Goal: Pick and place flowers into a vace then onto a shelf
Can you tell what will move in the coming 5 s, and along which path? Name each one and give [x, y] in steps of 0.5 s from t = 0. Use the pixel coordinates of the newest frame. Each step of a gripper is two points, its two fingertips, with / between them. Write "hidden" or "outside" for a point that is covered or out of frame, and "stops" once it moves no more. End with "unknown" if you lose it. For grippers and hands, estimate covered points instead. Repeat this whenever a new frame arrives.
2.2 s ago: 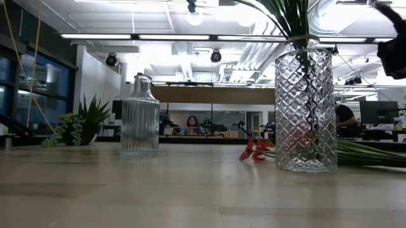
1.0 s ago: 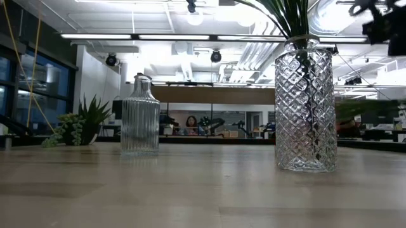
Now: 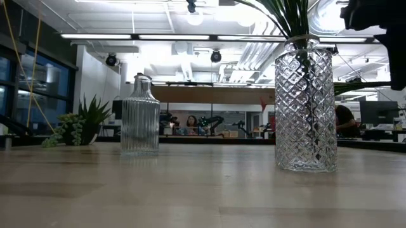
red flower bunch with green stems: [338, 89] [341, 78] [356, 66] [365, 58] hidden hidden hidden hidden hidden hidden hidden
robot's right gripper: [387, 78]/[387, 78] [393, 61]/[393, 61] outside outside outside outside outside outside outside outside outside

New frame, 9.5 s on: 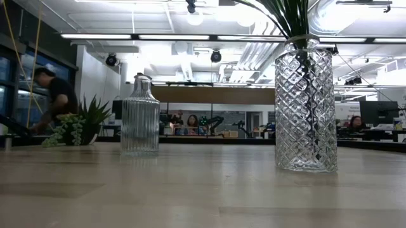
red flower bunch with green stems: hidden hidden hidden hidden hidden hidden hidden [114, 3] [124, 5] [134, 8] [141, 12]
robot's left gripper: outside outside outside outside outside outside outside outside [133, 25]/[135, 22] [140, 37]/[143, 34] [149, 50]/[152, 48]

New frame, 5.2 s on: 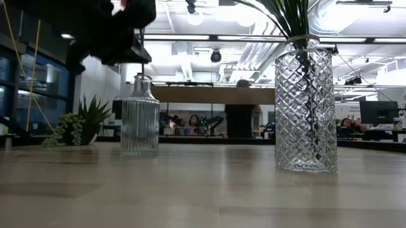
red flower bunch with green stems: [141, 18] [141, 28] [142, 42] [142, 45] [142, 45] [141, 46] [141, 46] [141, 47] [140, 48] [139, 48] [137, 47]
small ribbed glass vase: [141, 119] [141, 119] [141, 119] [138, 119] [135, 119] [131, 118] stops
robot's left gripper: [148, 60]/[151, 58] [147, 68]/[150, 66] [148, 74]/[155, 69] [149, 74]/[157, 68] [148, 75]/[157, 69] [140, 70]/[149, 63] [141, 68]/[149, 61] [140, 68]/[149, 61] [138, 70]/[153, 57] [130, 62]/[150, 44] [95, 26]/outside

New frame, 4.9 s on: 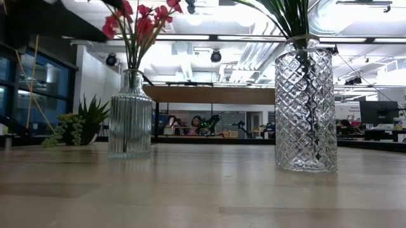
robot's left gripper: [109, 40]/[125, 6] outside outside outside outside outside outside outside outside outside outside

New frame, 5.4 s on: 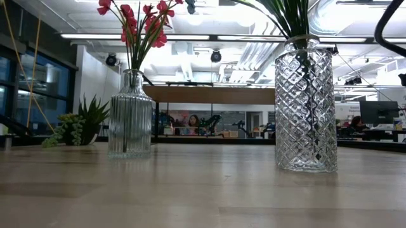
dark pink tulip: hidden [383, 150] [380, 128] [375, 86] [371, 47] hidden hidden hidden hidden hidden hidden

